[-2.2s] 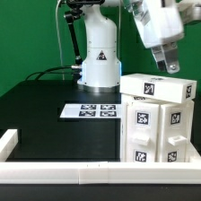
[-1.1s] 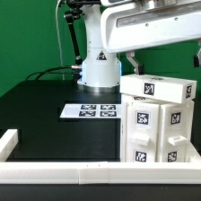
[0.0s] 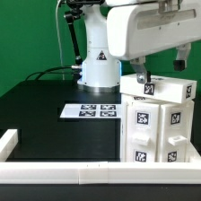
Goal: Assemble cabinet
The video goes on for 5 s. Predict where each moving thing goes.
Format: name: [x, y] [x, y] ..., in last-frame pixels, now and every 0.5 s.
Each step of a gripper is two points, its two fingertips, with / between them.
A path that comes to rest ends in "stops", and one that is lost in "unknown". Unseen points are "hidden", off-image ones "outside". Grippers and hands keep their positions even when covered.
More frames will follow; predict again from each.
gripper: [147, 81]/[178, 71] [144, 90]/[173, 80] [147, 90]/[169, 83] [142, 87]/[173, 83] [144, 85]/[174, 84] [146, 84]/[173, 85] [150, 84]/[168, 87] [154, 84]/[163, 88] [160, 83]/[157, 88] [163, 82]/[154, 88] [168, 78]/[157, 85]

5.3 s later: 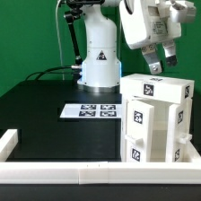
gripper: [170, 68]/[159, 74] [168, 68]/[167, 74] [161, 71]/[188, 73] [148, 75]/[192, 72] [146, 76]/[192, 70] [147, 80]/[180, 71] [147, 85]/[173, 75] [147, 88]/[168, 80] [146, 86]/[170, 81] [142, 84]/[173, 83] [142, 83]/[173, 84]

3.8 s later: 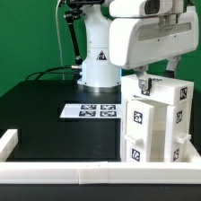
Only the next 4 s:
white cabinet top: [157, 89] [157, 89] [156, 89] [156, 88] [157, 88] [158, 88] [158, 88] [156, 88] [153, 88]
white cabinet body: [156, 131] [156, 131] [157, 131] [157, 131] [157, 131] [157, 131] [156, 132] [154, 132] [152, 132]
white cabinet door: [139, 136] [139, 136] [139, 136] [140, 136] [139, 136] [138, 136] [137, 136] [132, 135] [127, 135]
white cabinet door: [176, 136] [177, 136] [177, 136] [178, 136] [178, 137] [178, 137] [177, 137] [173, 137] [170, 137]
gripper: [148, 87]/[167, 81] [144, 85]/[174, 82] [142, 84]/[174, 84] [144, 82]/[173, 84] [146, 82]/[167, 86] [150, 81]/[161, 86] [155, 80]/[155, 86] [156, 80]/[152, 86] [161, 62]/[157, 66]

